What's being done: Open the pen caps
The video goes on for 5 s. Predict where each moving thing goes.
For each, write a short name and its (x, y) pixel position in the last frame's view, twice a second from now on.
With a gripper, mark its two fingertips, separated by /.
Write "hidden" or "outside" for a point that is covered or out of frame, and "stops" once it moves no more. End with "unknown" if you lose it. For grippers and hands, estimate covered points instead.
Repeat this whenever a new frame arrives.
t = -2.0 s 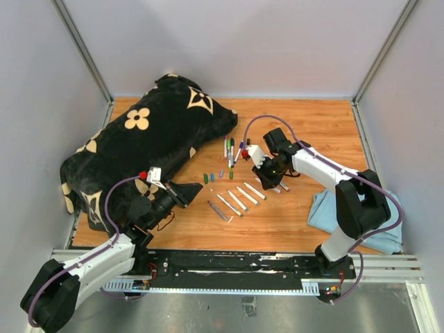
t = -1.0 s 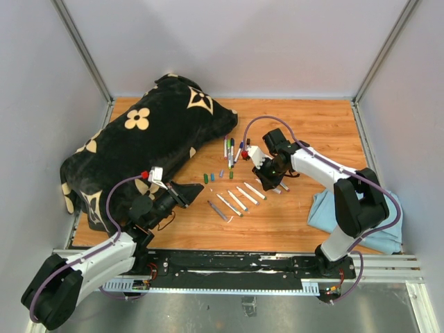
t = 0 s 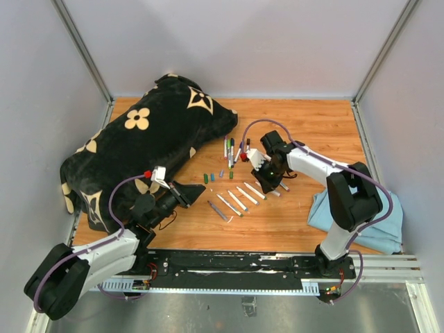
robot's left gripper: (203, 186)/(204, 186) (204, 186)/(205, 186) (205, 186)/(206, 187) (207, 187)/(208, 187) (219, 187)/(220, 187) (239, 173)/(240, 173) (245, 167)/(246, 166) (241, 167)/(244, 167) (240, 168)/(245, 167) (237, 165)/(244, 164) (219, 176)/(235, 182)
robot's right gripper: (265, 191)/(266, 190) (266, 189)/(268, 187) (265, 191)/(268, 187) (264, 187)/(268, 181) (267, 178)/(272, 171) (276, 171)/(282, 165) (281, 168)/(288, 162) (281, 168)/(288, 162) (281, 169)/(288, 163) (279, 170)/(285, 164) (275, 172)/(282, 163)

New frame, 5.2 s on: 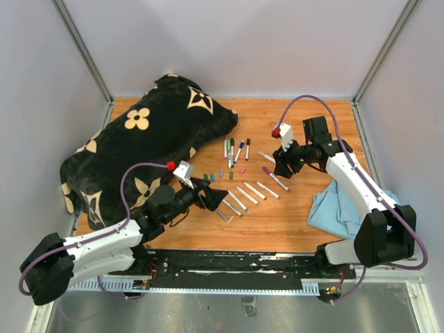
robot's left gripper: (210, 181)/(227, 190) (205, 185)/(222, 193) (205, 187)/(221, 194) (205, 187)/(221, 194) (205, 187)/(221, 194) (205, 188)/(222, 194) (205, 188)/(222, 194) (205, 188)/(222, 194) (206, 188)/(222, 194) (211, 189)/(226, 196) (217, 190)/(230, 196)
robot's right gripper: (275, 173)/(281, 164) (277, 177)/(284, 168) (278, 180)/(286, 172) (278, 182)/(286, 174) (278, 183)/(286, 175) (279, 183)/(287, 175) (278, 183)/(283, 178) (279, 184)/(283, 181) (279, 183)/(282, 181) stops

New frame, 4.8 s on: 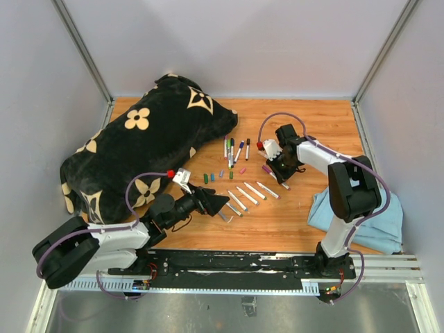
white pen with magenta tip: (277, 179) (276, 175) (270, 170) (262, 171) (258, 175) (256, 179) (256, 183) (261, 183) (269, 182) (278, 183) (278, 186)
magenta pen cap: (266, 169) (264, 164) (259, 158) (251, 159) hidden hidden hidden hidden hidden hidden hidden
robot's left gripper: (215, 190)/(229, 196) (225, 184)/(237, 189) (236, 170)/(248, 172) (240, 162)/(251, 162) (245, 160)/(251, 160) (247, 165)/(248, 165) (249, 166)/(250, 166) (216, 132)/(217, 132) (207, 146)/(208, 146) (203, 172)/(204, 172) (204, 176)/(205, 177)
robot's right gripper: (279, 182)/(281, 181) (278, 178)/(279, 177) (272, 174)/(273, 173) (264, 175)/(264, 173) (258, 178)/(259, 177) (255, 184)/(258, 176) (250, 186)/(251, 184) (249, 186)/(249, 186) (267, 184)/(267, 182) (278, 185)/(279, 184) (278, 188)/(279, 186)

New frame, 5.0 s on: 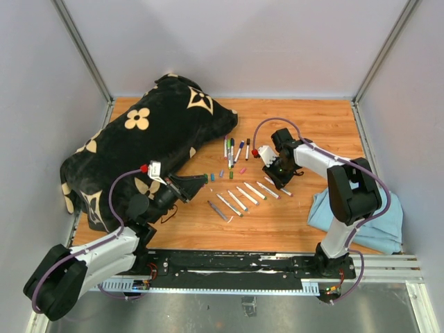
robot's left gripper: (205, 177)/(206, 177) (208, 180)/(209, 180) (211, 182)/(213, 183) (217, 182)/(218, 183) (223, 184)/(224, 185) (237, 184)/(238, 184) (253, 168)/(255, 167) (254, 167)/(256, 166) (250, 167)/(257, 166) (249, 160)/(257, 158) (214, 168)/(235, 172)
robot's right gripper: (278, 188)/(280, 186) (277, 188)/(280, 184) (275, 186)/(279, 181) (274, 184)/(279, 178) (274, 182)/(279, 176) (275, 180)/(281, 173) (283, 174)/(289, 168) (285, 173)/(293, 166) (286, 172)/(293, 166) (284, 173)/(292, 166) (281, 173)/(288, 165)

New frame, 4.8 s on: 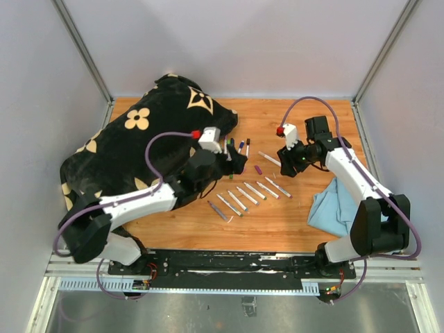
robot's left gripper: (228, 155)/(246, 156) (204, 177)/(224, 183) (196, 181)/(214, 187) (197, 183)/(215, 189) (198, 184)/(215, 189) (198, 184)/(215, 189) (198, 184)/(216, 189) (199, 185)/(216, 189) (200, 185)/(217, 189) (203, 185)/(219, 190) (204, 185)/(220, 190)
robot's right gripper: (282, 173)/(289, 165) (278, 172)/(289, 159) (272, 161)/(282, 144) (277, 164)/(288, 148) (280, 167)/(292, 152) (276, 164)/(285, 155) (273, 164)/(277, 160) (272, 165)/(273, 163) stops

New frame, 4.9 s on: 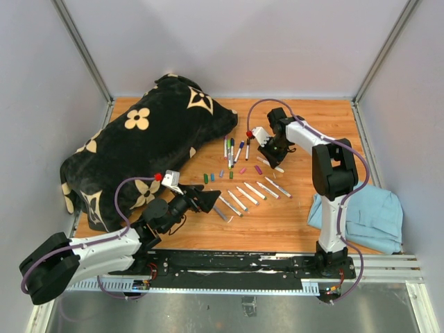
cream-white pen with peach tip: (271, 164) (270, 164) (270, 164) (269, 164) (266, 161) (260, 158) (252, 159) (249, 162) (244, 172) (246, 175) (251, 176)
robot's left gripper: (204, 185)/(220, 190) (206, 186)/(221, 190) (209, 186)/(224, 191) (212, 182)/(225, 186) (221, 169)/(235, 172) (231, 154)/(242, 154) (235, 148)/(241, 147) (239, 148)/(239, 148) (233, 160)/(234, 160) (229, 159)/(229, 159) (202, 135)/(202, 135)
robot's right gripper: (272, 167)/(273, 166) (272, 168)/(273, 166) (272, 167)/(273, 166) (271, 167)/(272, 166) (269, 165)/(270, 164) (261, 159)/(262, 157) (252, 162)/(252, 161) (249, 164)/(249, 162) (243, 174)/(245, 162) (234, 176)/(235, 173) (235, 180)/(235, 178)

